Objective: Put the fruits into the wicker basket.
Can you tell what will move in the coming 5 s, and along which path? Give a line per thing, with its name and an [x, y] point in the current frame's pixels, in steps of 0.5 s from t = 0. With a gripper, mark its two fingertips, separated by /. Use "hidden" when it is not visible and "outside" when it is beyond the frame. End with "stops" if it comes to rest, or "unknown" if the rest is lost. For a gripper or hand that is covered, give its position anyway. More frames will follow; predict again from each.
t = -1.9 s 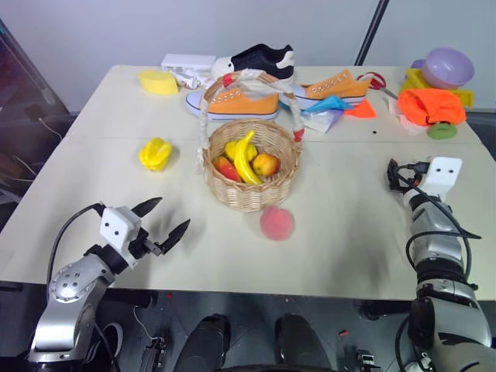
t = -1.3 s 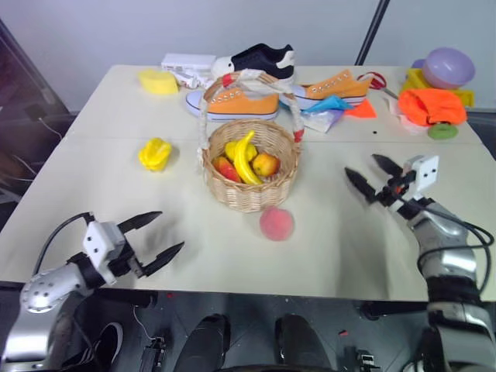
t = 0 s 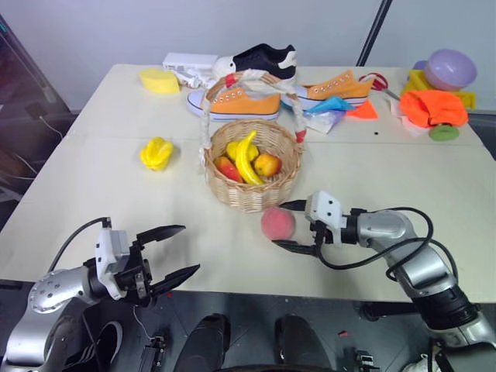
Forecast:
pink peach: [277, 223] [277, 223] [263, 149] [245, 166] [246, 171] stops
yellow starfruit: [155, 154] [155, 154] [155, 154] [155, 154] [155, 154] [155, 153] [153, 154] [148, 154] [152, 151] [148, 151] [146, 150]
left gripper: [186, 227]/[200, 265] [187, 228]/[202, 266] [173, 198]/[194, 229] [153, 182]/[180, 205] [121, 143]/[155, 151] [142, 143]/[171, 148] [144, 146]/[162, 150] [136, 148]/[149, 150] [139, 147]/[147, 147] [138, 141]/[151, 144] [137, 138]/[158, 146]
right gripper: [271, 241]/[278, 205] [270, 235]/[277, 208] [253, 166]/[271, 133] [244, 169]/[262, 133] [276, 219]/[287, 176] [269, 210]/[282, 168] [267, 209]/[281, 167] stops

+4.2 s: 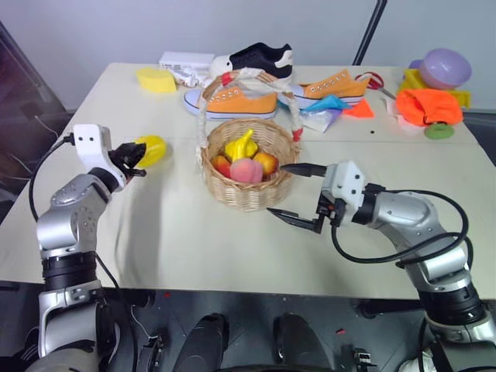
yellow starfruit: [149, 151] [147, 150] [145, 149] [142, 148] [146, 149] [154, 150] [158, 152] [162, 152] stops
left gripper: [138, 143]/[146, 143] [138, 140]/[154, 145] [137, 137]/[161, 146] [133, 135]/[160, 147] [138, 139]/[159, 149] [145, 141]/[158, 147] [143, 135]/[152, 139] [132, 129]/[153, 137] [148, 129]/[173, 145] [160, 136]/[180, 153] [157, 145]/[173, 158]

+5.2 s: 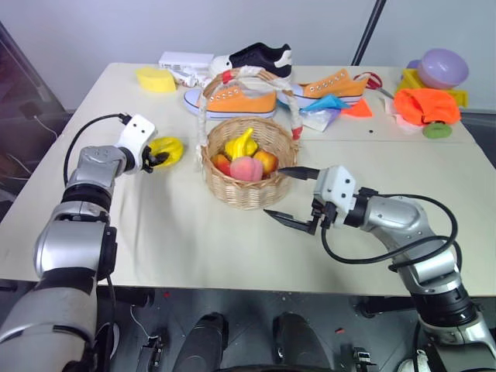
pink peach: [246, 171] [246, 171] [249, 170] [246, 169] [246, 169] [250, 165] [248, 170] [252, 166] [313, 158] [385, 170] [403, 180]
yellow starfruit: [165, 152] [162, 140] [218, 141] [254, 135] [270, 153] [273, 150] [270, 153] [275, 150] [341, 144] [420, 161] [438, 175]
wicker fruit basket: [250, 155] [250, 155] [252, 153] [248, 153] [247, 153] [250, 148] [248, 152] [255, 145] [322, 134] [400, 148] [418, 160]
left gripper: [156, 146]/[169, 155] [153, 135]/[167, 143] [209, 135]/[224, 146] [235, 122]/[254, 136] [234, 122]/[259, 144] [160, 184]/[184, 208] [146, 172]/[177, 195] [151, 164]/[181, 187] [203, 163]/[226, 187] [245, 172]/[258, 202] [247, 176]/[260, 205]
right gripper: [263, 209]/[277, 170] [263, 210]/[277, 170] [271, 198]/[289, 160] [276, 193]/[295, 156] [277, 191]/[298, 156] [268, 134]/[301, 119] [275, 127]/[307, 114] [292, 124]/[309, 119] [372, 118]/[386, 119] [462, 139]/[475, 141] [463, 147]/[494, 153]

